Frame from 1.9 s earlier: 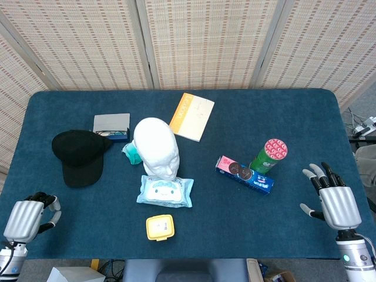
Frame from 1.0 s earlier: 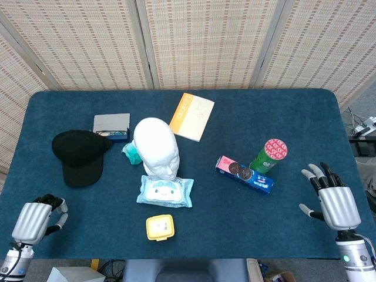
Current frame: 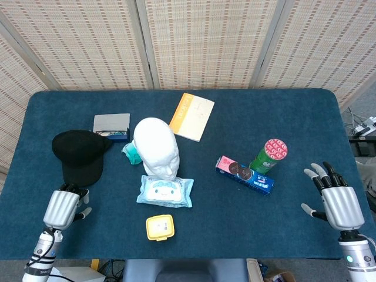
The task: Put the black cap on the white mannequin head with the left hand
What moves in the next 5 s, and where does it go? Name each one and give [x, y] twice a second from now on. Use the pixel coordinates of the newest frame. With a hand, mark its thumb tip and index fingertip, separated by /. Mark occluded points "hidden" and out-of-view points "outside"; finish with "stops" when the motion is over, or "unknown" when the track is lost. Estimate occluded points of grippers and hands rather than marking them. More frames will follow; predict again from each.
left robot hand: [90, 209]/[87, 202] [87, 199]/[84, 191] [84, 193]/[81, 184] [81, 190]/[79, 181] [80, 189]/[77, 180] [79, 189]/[76, 180] [79, 189]/[76, 180] [77, 186]/[74, 178] [77, 182]/[74, 169] [79, 180]/[75, 171] [79, 179]/[75, 173]

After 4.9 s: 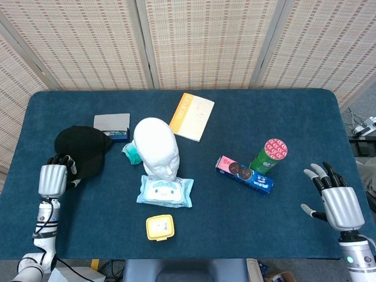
black baseball cap: [82, 151] [82, 150] [82, 149] [76, 148] [71, 147] [78, 140] [88, 128] [102, 116] [135, 112] [146, 126] [154, 139]
left robot hand: [80, 180]/[75, 173] [76, 177]/[73, 171] [74, 175]/[72, 170] [71, 173]/[69, 169] [69, 170]/[65, 166] [67, 165]/[64, 161] [71, 157]/[69, 152] [85, 149]/[83, 143] [115, 147]/[113, 142] [126, 161]/[126, 155] [135, 174]/[135, 168]

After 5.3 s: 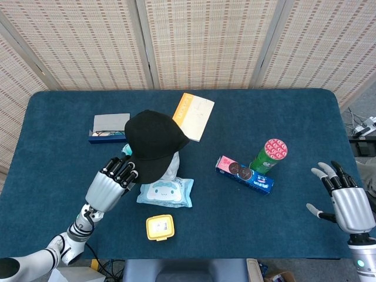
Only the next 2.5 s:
left robot hand: [136, 180]/[137, 175] [135, 183]/[139, 173] [135, 184]/[143, 162] [133, 187]/[140, 166] [108, 189]/[112, 164] [77, 200]/[82, 170]

